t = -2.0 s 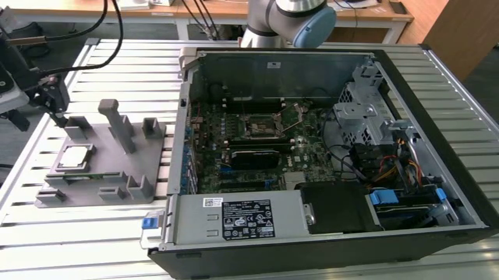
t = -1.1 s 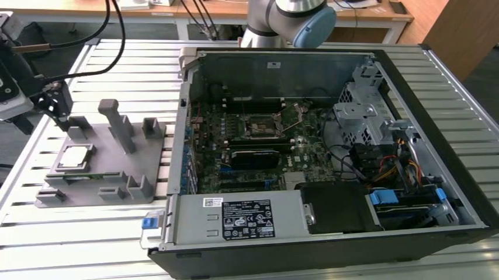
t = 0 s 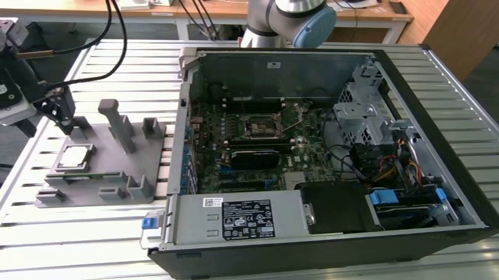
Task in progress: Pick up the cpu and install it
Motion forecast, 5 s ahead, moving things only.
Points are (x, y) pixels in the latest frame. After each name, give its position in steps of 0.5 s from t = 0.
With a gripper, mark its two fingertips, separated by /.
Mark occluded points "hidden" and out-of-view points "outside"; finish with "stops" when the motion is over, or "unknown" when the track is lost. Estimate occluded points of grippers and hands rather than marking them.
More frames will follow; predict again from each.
gripper: (69, 138)/(37, 141) (71, 140)/(38, 142) (71, 141)/(39, 143) (73, 141)/(38, 143) (74, 141)/(38, 144) (74, 142)/(39, 144) (76, 142)/(37, 145) (78, 143)/(36, 146) (79, 145)/(38, 148) (81, 147)/(40, 150) (82, 148)/(41, 151)

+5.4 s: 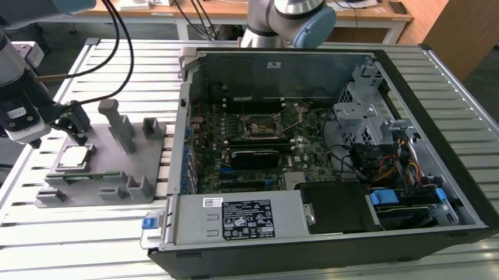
gripper: (83, 149)/(42, 152) (84, 150)/(43, 153) (85, 151)/(45, 153) (87, 152)/(47, 155) (88, 154)/(49, 157) (89, 156)/(50, 159) (90, 157)/(52, 159) (91, 158)/(53, 160) stops

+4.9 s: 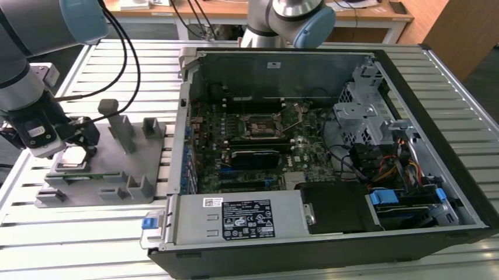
gripper: (92, 160)/(54, 162) (91, 161)/(57, 163) (90, 161)/(58, 163) (89, 161)/(60, 163) stops

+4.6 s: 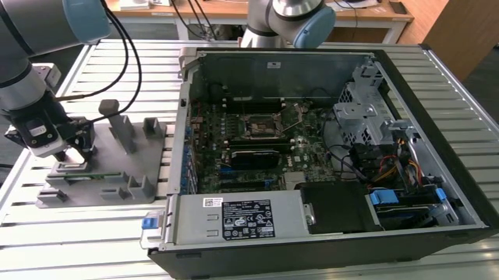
silver square CPU: (74, 156) (72, 153) (69, 150) (65, 146) (64, 145) (63, 145) (61, 142) (60, 140) (58, 138) (56, 136) (55, 133)
gripper: (87, 163)/(65, 164) (84, 160)/(62, 161) (82, 156)/(59, 158) (79, 152)/(56, 154) (78, 152)/(55, 153) (78, 151)/(54, 153) (77, 149)/(53, 151) (75, 147)/(51, 148) (73, 144)/(49, 146) (72, 142)/(47, 143) (70, 139)/(45, 141)

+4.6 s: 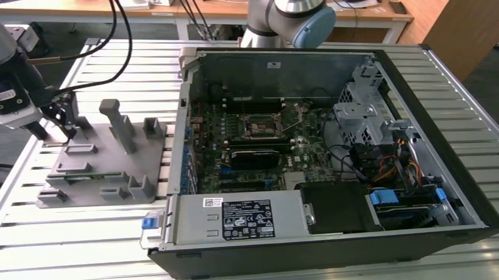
silver square CPU: (56, 135) (55, 133) (53, 130) (52, 128) (50, 125) (49, 123) (47, 120) (45, 118) (43, 115) (41, 113) (40, 110)
gripper: (71, 141)/(47, 143) (70, 139)/(45, 140) (68, 136)/(43, 138) (67, 134)/(42, 135) (66, 131)/(41, 133) (65, 129)/(39, 130) (64, 127)/(38, 128) (62, 124)/(36, 125) (60, 121)/(34, 123) (59, 119)/(32, 120) (57, 116)/(31, 117)

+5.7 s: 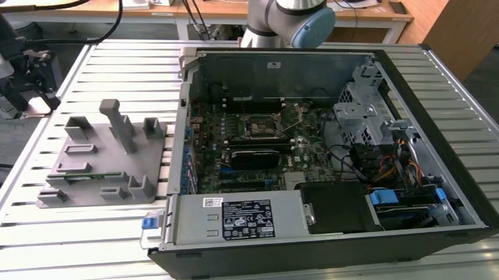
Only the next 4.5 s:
silver square CPU: (37, 107) (35, 104) (33, 101) (31, 97) (29, 94) (26, 90) (24, 86) (22, 82) (19, 78) (16, 74)
gripper: (56, 112)/(28, 114) (54, 110)/(27, 111) (52, 107)/(25, 108) (51, 103)/(23, 104) (49, 99)/(20, 100) (46, 95)/(18, 97) (44, 92)/(15, 93) (42, 87)/(13, 89) (40, 83)/(10, 85) (38, 79)/(8, 80)

